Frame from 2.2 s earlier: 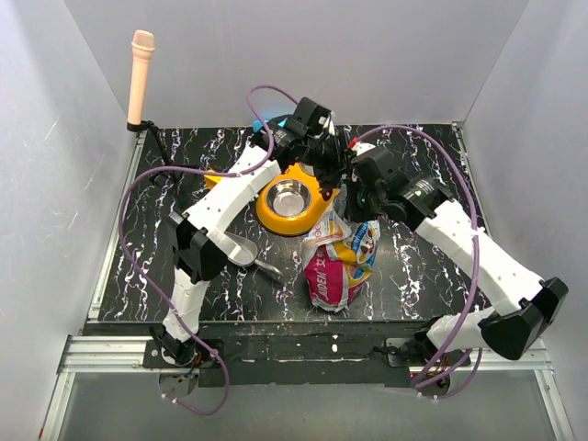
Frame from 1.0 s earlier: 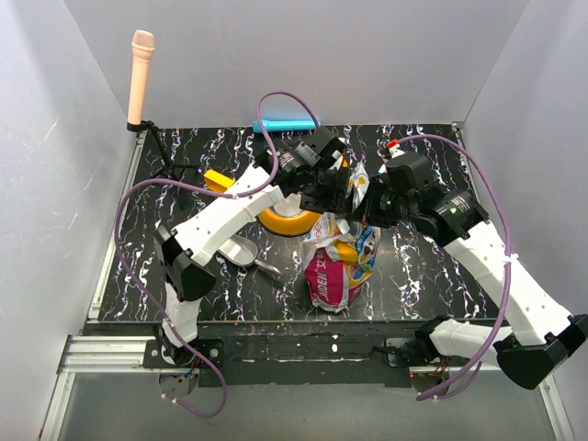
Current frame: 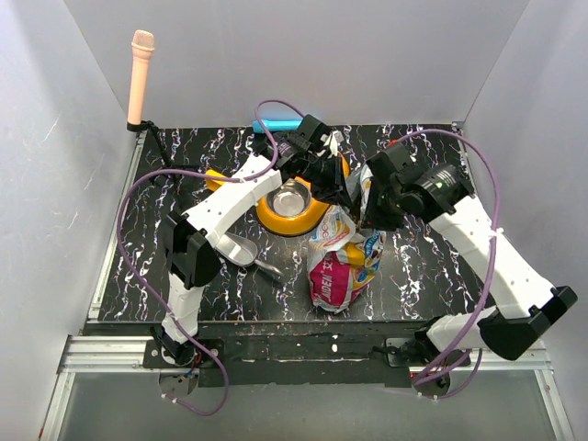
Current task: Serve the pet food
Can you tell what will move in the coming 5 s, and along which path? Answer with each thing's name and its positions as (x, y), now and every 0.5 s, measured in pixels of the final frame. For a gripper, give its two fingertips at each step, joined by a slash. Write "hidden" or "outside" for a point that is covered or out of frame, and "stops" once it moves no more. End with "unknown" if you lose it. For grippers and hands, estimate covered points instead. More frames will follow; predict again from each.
colorful pet food bag: (345, 249) (346, 254) (347, 254) (398, 225) (386, 239) (383, 244) (381, 249) stops
metal scoop: (243, 254) (243, 254) (243, 254) (243, 254) (243, 254) (243, 254) (243, 254) (243, 254) (243, 253) (273, 260) (299, 265)
robot's left gripper: (351, 206)/(353, 206) (355, 205)/(357, 204) (354, 202)/(356, 201) (371, 190)/(373, 189) (309, 213)/(338, 208) (238, 254)/(261, 226) (246, 289)/(262, 260) (257, 278)/(263, 252) (271, 269)/(273, 259) (274, 284)/(277, 280) (295, 300)/(306, 298)
robot's right gripper: (364, 224)/(370, 225) (354, 227)/(373, 233) (373, 234)/(373, 234) (446, 200)/(446, 200) (392, 216)/(392, 216) (379, 231)/(379, 231) stops

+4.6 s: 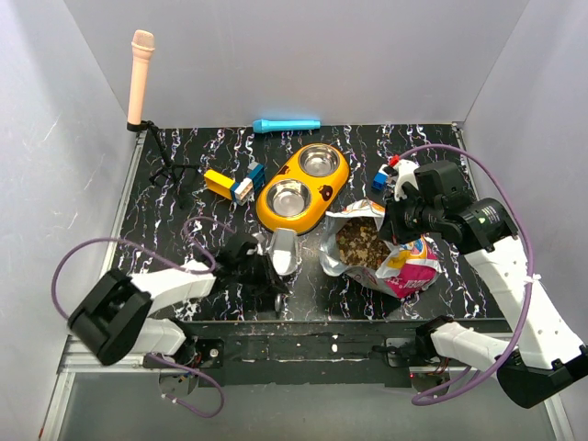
colorful pet food bag: (379, 250) (380, 250) (380, 250) (380, 250) (380, 250) (380, 249) (378, 243) (371, 248) (363, 252) (366, 252) (370, 253)
metal scoop: (283, 263) (304, 266) (302, 266) (301, 266) (301, 267) (300, 262) (295, 234) (302, 237) (315, 246) (335, 238) (338, 240)
robot's left gripper: (283, 293)/(287, 290) (294, 297)/(308, 296) (280, 304)/(296, 299) (286, 296)/(297, 290) (291, 293)/(300, 287) (292, 295)/(295, 293) (282, 260)/(286, 258) (289, 260)/(294, 257) (303, 273)/(308, 269) (325, 259)/(329, 255) (327, 262)/(331, 259)
robot's right gripper: (378, 234)/(378, 234) (381, 234)/(381, 234) (381, 233)/(381, 233) (381, 233)/(381, 233) (381, 233)/(381, 233) (382, 231)/(382, 231) (386, 212)/(386, 212) (365, 219)/(365, 219) (355, 225)/(355, 225) (355, 226)/(355, 226) (366, 225)/(366, 225)

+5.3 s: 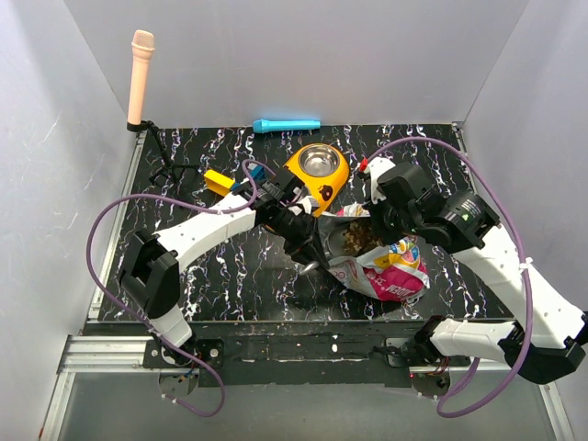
colorful pet food bag: (373, 255) (378, 257) (384, 258) (386, 257) (387, 257) (391, 259) (398, 262) stops
metal scoop: (340, 242) (362, 239) (369, 238) (367, 238) (366, 237) (370, 236) (374, 238) (367, 239) (358, 241) (342, 237) (316, 216)
robot's left gripper: (323, 269)/(328, 267) (344, 250)/(347, 245) (350, 251)/(353, 247) (335, 257)/(338, 253) (341, 254)/(343, 251) (348, 252)/(349, 249) (353, 253)/(355, 249) (344, 252)/(345, 248) (332, 256)/(334, 252) (315, 261)/(316, 258) (292, 234)/(293, 230)
robot's right gripper: (375, 230)/(375, 230) (375, 232)/(375, 232) (390, 227)/(390, 227) (395, 229)/(395, 229) (397, 231)/(397, 231) (401, 232)/(401, 232) (406, 235)/(406, 235) (407, 236)/(407, 236) (409, 236)/(409, 236) (414, 231)/(414, 231) (425, 228)/(425, 228)

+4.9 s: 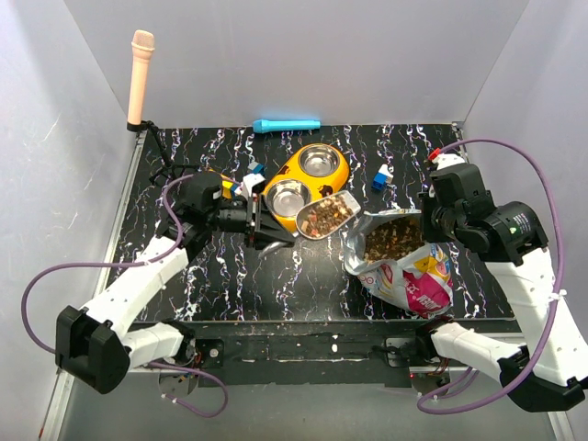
colorful pet food bag: (400, 262) (404, 266) (406, 269) (406, 271) (406, 272) (406, 272) (406, 272) (406, 272) (405, 272) (398, 269) (387, 265)
metal scoop: (319, 220) (301, 197) (289, 200) (283, 201) (282, 199) (289, 196) (290, 196) (289, 196) (289, 196) (286, 209) (287, 223)
robot's left gripper: (294, 243)/(295, 239) (286, 215)/(287, 210) (273, 219)/(275, 215) (264, 216)/(267, 212) (269, 211)/(274, 208) (275, 203)/(280, 203) (277, 198)/(282, 198) (270, 204)/(275, 205) (267, 195)/(272, 197) (258, 190)/(263, 189) (265, 240)/(269, 237)
robot's right gripper: (425, 228)/(425, 228) (429, 232)/(429, 232) (432, 238)/(432, 238) (430, 239)/(430, 239) (429, 240)/(429, 240) (428, 240)/(428, 240) (427, 240)/(427, 240) (427, 241)/(427, 241) (426, 241)/(426, 241) (419, 236)/(419, 236) (403, 228)/(403, 228)

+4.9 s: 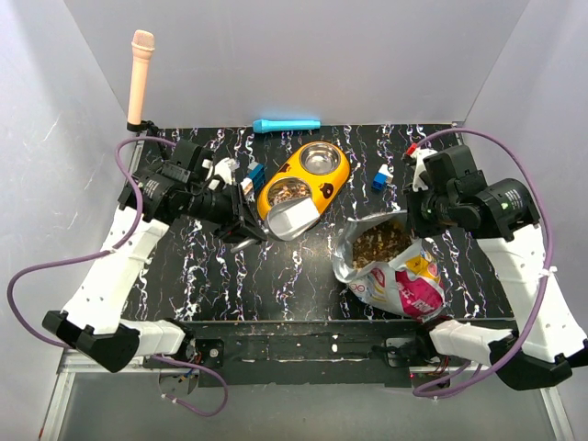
colorful pet food bag: (390, 266) (371, 258) (368, 260) (365, 260) (360, 261) (359, 262) (367, 263) (372, 265) stops
metal scoop: (284, 223) (304, 225) (311, 249) (317, 245) (320, 241) (326, 240) (337, 243) (345, 246) (342, 249) stops
robot's left gripper: (262, 241)/(267, 238) (275, 242)/(279, 239) (283, 260)/(287, 258) (278, 231)/(283, 229) (287, 248)/(292, 246) (306, 250)/(312, 248) (337, 264)/(341, 262) (321, 259)/(325, 257) (314, 264)/(317, 261) (314, 260)/(316, 257) (315, 257)/(317, 253)
robot's right gripper: (406, 229)/(406, 229) (380, 222)/(380, 222) (370, 224)/(370, 224) (367, 227)/(367, 227) (362, 229)/(362, 229) (351, 232)/(351, 232) (366, 235)/(366, 235) (382, 233)/(382, 233) stops

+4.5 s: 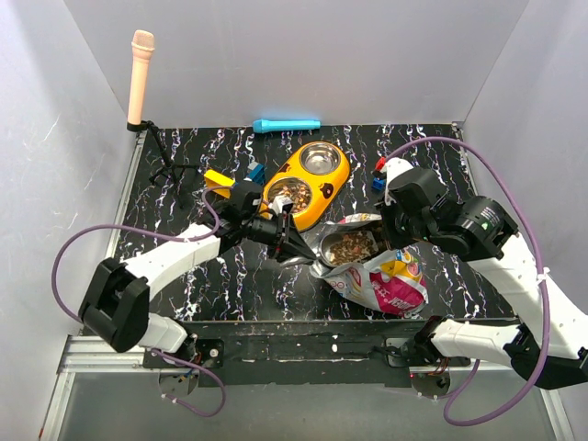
colorful pet food bag: (372, 265) (372, 265) (372, 265) (372, 265) (372, 265) (372, 266) (377, 273) (382, 280) stops
metal scoop: (341, 249) (337, 247) (332, 246) (319, 249) (308, 247) (300, 238) (303, 209) (306, 180) (308, 169) (309, 164) (311, 163)
robot's left gripper: (313, 260)/(316, 257) (315, 257)/(316, 253) (304, 259)/(306, 255) (293, 263)/(295, 259) (283, 272)/(284, 268) (279, 263)/(281, 260) (289, 227)/(291, 223) (295, 193)/(297, 190) (296, 187)/(299, 184) (295, 177)/(298, 174) (299, 176)/(302, 173)
robot's right gripper: (384, 232)/(384, 232) (385, 231)/(385, 231) (384, 231)/(384, 231) (384, 232)/(384, 232) (384, 232)/(384, 232) (387, 234)/(387, 234) (397, 241)/(397, 241) (403, 244)/(403, 244) stops

